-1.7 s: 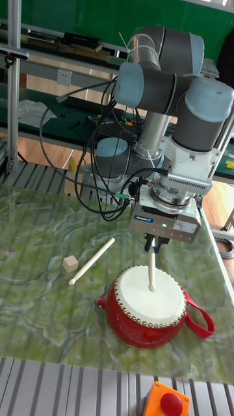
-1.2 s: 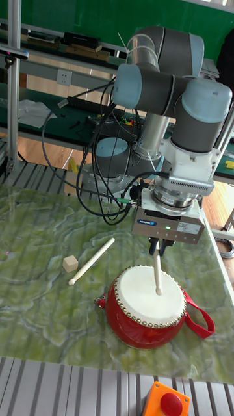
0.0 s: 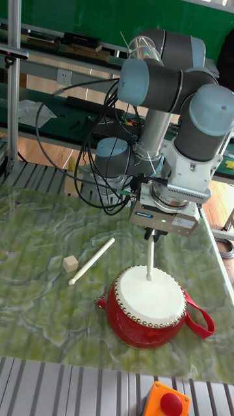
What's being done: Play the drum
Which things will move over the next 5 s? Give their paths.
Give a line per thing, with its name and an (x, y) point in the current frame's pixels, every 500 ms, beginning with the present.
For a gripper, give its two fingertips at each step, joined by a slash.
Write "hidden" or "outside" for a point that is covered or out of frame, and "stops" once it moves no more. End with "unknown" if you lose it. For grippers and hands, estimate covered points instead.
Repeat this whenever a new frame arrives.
wooden drumstick: (151, 253) (154, 247) (158, 241) (153, 253) (150, 251) (148, 245) (150, 246) (151, 248) (151, 250) (145, 254) (145, 250)
black two-finger gripper: (147, 239)/(155, 241) (150, 232)/(159, 233) (154, 224)/(163, 225) (149, 239)/(158, 240) (146, 236)/(155, 238) (145, 230)/(153, 231) (146, 231)/(154, 233) (147, 233)/(156, 234) (147, 236)/(155, 237) (139, 242)/(148, 243) (141, 235)/(149, 237)

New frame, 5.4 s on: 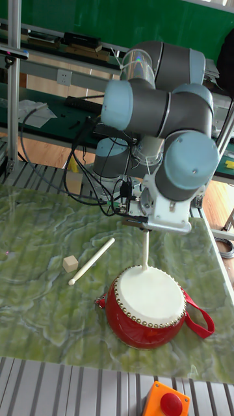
wooden drumstick: (146, 246) (147, 243) (148, 241) (150, 241) (151, 242) (149, 244) (146, 246) (147, 246) (150, 239) (153, 233) (149, 233)
black two-finger gripper: (142, 230)/(150, 231) (142, 229)/(151, 230) (143, 228)/(152, 230) (146, 227)/(155, 228) (148, 226)/(157, 228) (145, 230)/(154, 232) (141, 234)/(151, 236) (141, 235)/(151, 236) (145, 229)/(154, 230) (147, 223)/(157, 224) (142, 224)/(152, 225)

